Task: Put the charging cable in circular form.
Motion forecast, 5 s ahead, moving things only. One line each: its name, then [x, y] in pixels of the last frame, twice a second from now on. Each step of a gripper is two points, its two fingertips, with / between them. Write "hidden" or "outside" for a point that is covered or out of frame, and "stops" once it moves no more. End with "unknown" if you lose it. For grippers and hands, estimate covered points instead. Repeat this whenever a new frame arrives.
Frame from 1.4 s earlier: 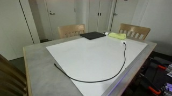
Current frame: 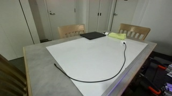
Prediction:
gripper: outside outside outside outside [132, 1]/[122, 4] [124, 6]/[116, 11] [113, 14]/[105, 18] [102, 18]/[94, 21] [102, 17]/[94, 20] [96, 23]/[87, 27] [84, 32]/[74, 36]

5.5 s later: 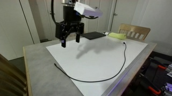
gripper: [77, 42]/[64, 47] [76, 43]/[64, 48] [74, 46]/[60, 52] [69, 54]/[54, 61] [66, 59]/[52, 66] [61, 65]/[46, 73] [58, 68]/[43, 77] [58, 66]/[44, 74] [60, 67]/[46, 75] [61, 67]/[47, 75] [61, 67]/[47, 74]

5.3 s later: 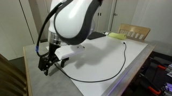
black charging cable with white plug: [97, 68] [97, 68] [97, 68] [97, 68] [96, 69] [96, 68] [97, 65] [98, 62] [100, 61] [102, 58] [103, 57]
gripper: [61, 67]/[47, 74] [59, 70]/[43, 77] [61, 70]/[45, 78] [58, 70]/[50, 74] [56, 71]/[55, 71] [56, 71]/[56, 71] [57, 62]/[56, 62] [67, 50]/[66, 50] [69, 50]/[68, 50] [76, 44]/[75, 44] [79, 42]/[79, 42]

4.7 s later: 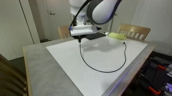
black charging cable with white plug: [103, 57] [103, 57] [104, 58] [106, 57] [107, 57] [107, 57] [108, 56] [108, 55] [108, 54] stops
gripper: [79, 41]/[79, 41] [79, 42]/[79, 42] [83, 45]/[83, 45] [90, 44]/[89, 44] [92, 44]/[92, 44] [94, 45]/[93, 45] [96, 44]/[96, 44] [99, 44]/[98, 44] [101, 44]/[101, 44] [103, 45]/[103, 45] [103, 46]/[103, 45]

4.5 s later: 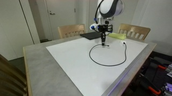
gripper: [103, 45]/[103, 45] [103, 45]/[103, 45] [105, 47]/[105, 46] [110, 46]/[110, 46] [108, 48]/[108, 47] [107, 47]/[107, 47] [107, 48]/[107, 48] [106, 48]/[108, 48] [110, 47]/[113, 45] [113, 42]/[115, 39] [117, 41]/[117, 38]

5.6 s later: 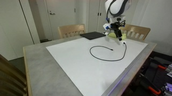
gripper: [120, 40]/[117, 38] [121, 39]/[117, 37] [121, 40]/[117, 37] [123, 37]/[117, 36] [127, 34]/[119, 34] [128, 33]/[119, 34] [129, 34]/[120, 35] [132, 37]/[123, 38] [128, 39]/[120, 39] [127, 38]/[118, 38] [125, 38]/[117, 38]

